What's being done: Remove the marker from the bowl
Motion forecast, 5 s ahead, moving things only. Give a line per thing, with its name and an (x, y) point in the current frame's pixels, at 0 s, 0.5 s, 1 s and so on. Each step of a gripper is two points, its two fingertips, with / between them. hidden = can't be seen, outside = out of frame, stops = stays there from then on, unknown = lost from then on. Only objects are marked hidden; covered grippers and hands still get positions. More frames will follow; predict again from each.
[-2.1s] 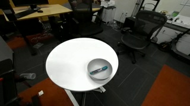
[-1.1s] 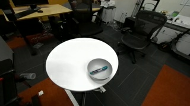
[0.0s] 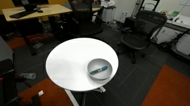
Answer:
gripper: (31, 11)/(27, 6) (55, 15)/(49, 9) (75, 29)/(68, 22) (87, 44)/(79, 36) (93, 50)/(86, 41) (93, 50)/(86, 42) (97, 54)/(89, 46) (100, 60)/(94, 52) (102, 65)/(96, 56) (102, 68)/(97, 59) (105, 71)/(100, 62)

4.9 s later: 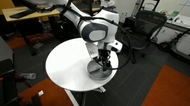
teal-capped marker: (99, 70) (99, 70) (99, 70) (99, 71) (99, 69) (95, 64) (86, 60) (75, 59) (69, 59) (70, 63) (71, 67)
gripper: (105, 71)/(100, 62) (106, 73)/(101, 64) (105, 74)/(102, 67) (103, 72)/(102, 70) (104, 70)/(103, 68) (101, 66)/(100, 64) (90, 60)/(90, 58) (77, 58)/(77, 56) (73, 60)/(73, 58) (75, 64)/(75, 62) (76, 66)/(75, 61)

